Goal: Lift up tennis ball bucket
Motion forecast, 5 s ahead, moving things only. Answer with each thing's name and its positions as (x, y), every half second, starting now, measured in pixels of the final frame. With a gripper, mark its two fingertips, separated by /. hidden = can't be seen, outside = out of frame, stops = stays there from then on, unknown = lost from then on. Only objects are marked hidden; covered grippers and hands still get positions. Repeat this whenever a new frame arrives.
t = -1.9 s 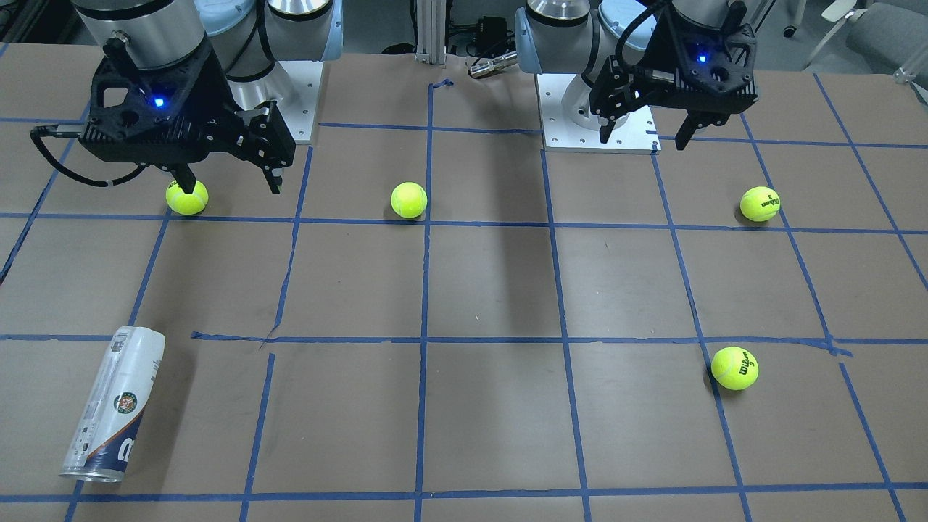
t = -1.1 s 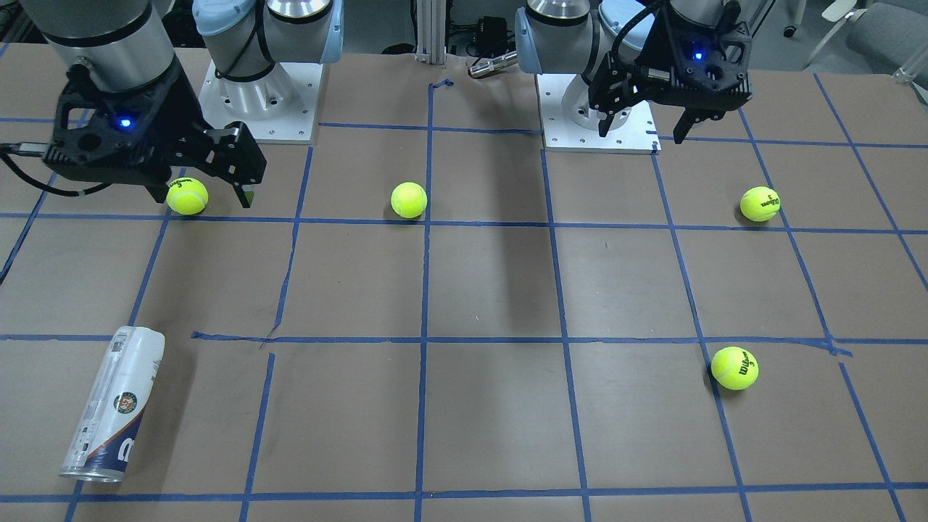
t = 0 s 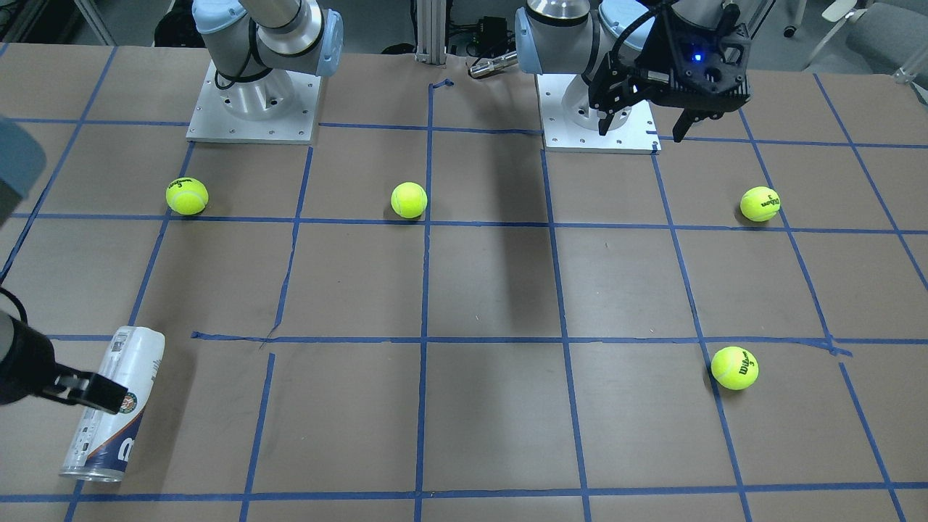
robot's left gripper: (672, 138)/(604, 133) (672, 138)/(604, 133) (672, 138)/(604, 133) (671, 138)/(603, 133) (681, 137)/(613, 133) (705, 138)/(635, 139) (735, 141)/(665, 144) (757, 144)/(689, 150) (768, 145)/(701, 153) stops
robot's right gripper: (118, 406)/(47, 390) (117, 458)/(52, 443) (120, 466)/(57, 456) (131, 462)/(70, 453) (132, 461)/(71, 452) (131, 461)/(70, 452) (129, 459)/(69, 450) (129, 459)/(71, 450) (126, 471)/(68, 461) (131, 470)/(73, 461) (125, 469)/(77, 462)

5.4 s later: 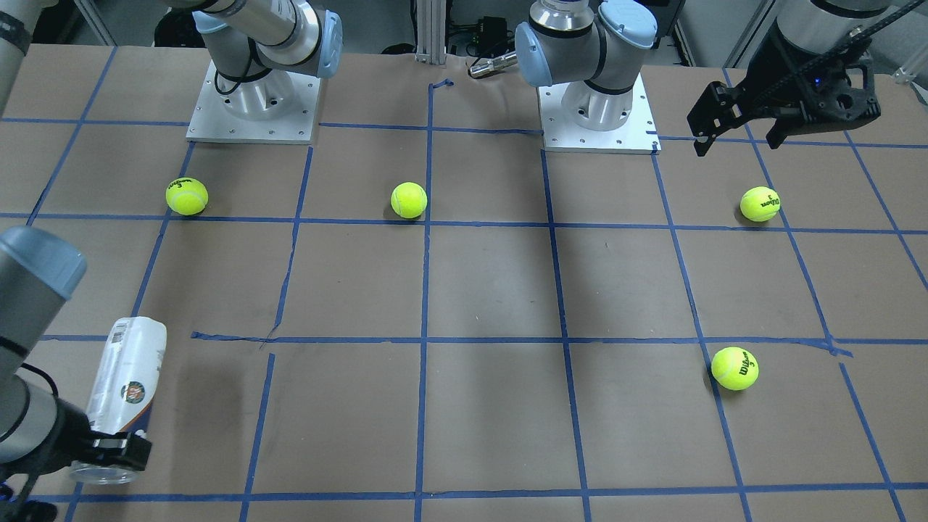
tennis ball can: (122, 399) (206, 381) (290, 363) (374, 345) (414, 343) (451, 342) (461, 342) stops
robot's left gripper: (767, 144)/(701, 152) (767, 140)/(701, 148) (768, 139)/(701, 147) (768, 138)/(701, 146) (768, 138)/(701, 146) (768, 138)/(701, 146) (766, 141)/(700, 148) (766, 145)/(700, 152) (756, 166)/(692, 171) (686, 245)/(633, 237) (632, 300)/(588, 288)
robot's right gripper: (144, 462)/(91, 462) (252, 424)/(197, 441) (395, 368)/(354, 399) (445, 342)/(422, 382) (507, 323)/(500, 364) (517, 312)/(518, 353) (513, 305)/(516, 349) (509, 300)/(511, 350) (470, 303)/(456, 358) (419, 303)/(388, 359) (351, 314)/(302, 367)

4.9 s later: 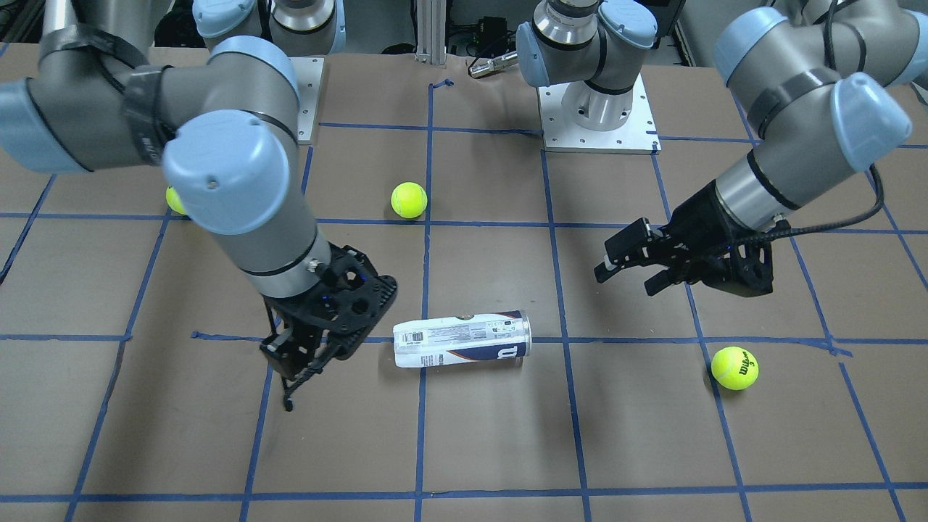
tennis ball can: (463, 341) (463, 341) (463, 341) (463, 341) (463, 341) (481, 353) (504, 368) (525, 383) (537, 386) (548, 389) (552, 391)
robot's left gripper: (645, 289)/(599, 278) (592, 322)/(553, 308) (556, 330)/(519, 318) (530, 328)/(494, 315) (523, 328)/(489, 316) (510, 333)/(500, 334) (518, 358)/(516, 359) (550, 373)/(548, 375) (560, 348)/(556, 348) (550, 361)/(546, 360) (530, 373)/(526, 372)
robot's right gripper: (365, 309)/(321, 364) (323, 324)/(257, 362) (294, 317)/(217, 331) (272, 285)/(191, 293) (268, 222)/(187, 227) (266, 201)/(184, 205) stops

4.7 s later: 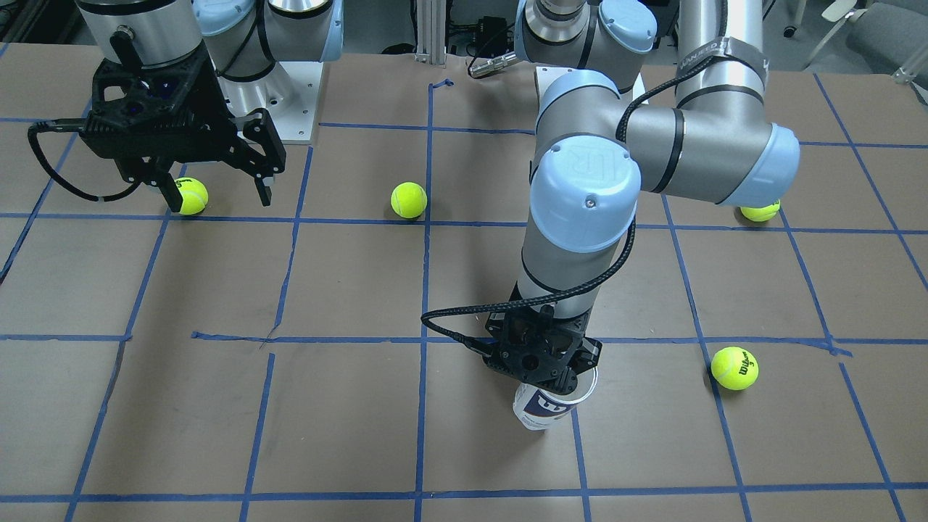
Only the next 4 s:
robot's left gripper: (537, 370)/(533, 369) (524, 373)/(518, 371) (520, 373)/(510, 370) (530, 370)/(497, 358) (554, 355)/(492, 332) (617, 303)/(544, 283) (709, 247)/(634, 238) (705, 212)/(635, 209) (693, 196)/(623, 193)
robot's right gripper: (266, 203)/(185, 208) (266, 202)/(184, 208) (265, 201)/(184, 207) (271, 200)/(192, 206) (275, 199)/(200, 204) (276, 191)/(200, 195) stops

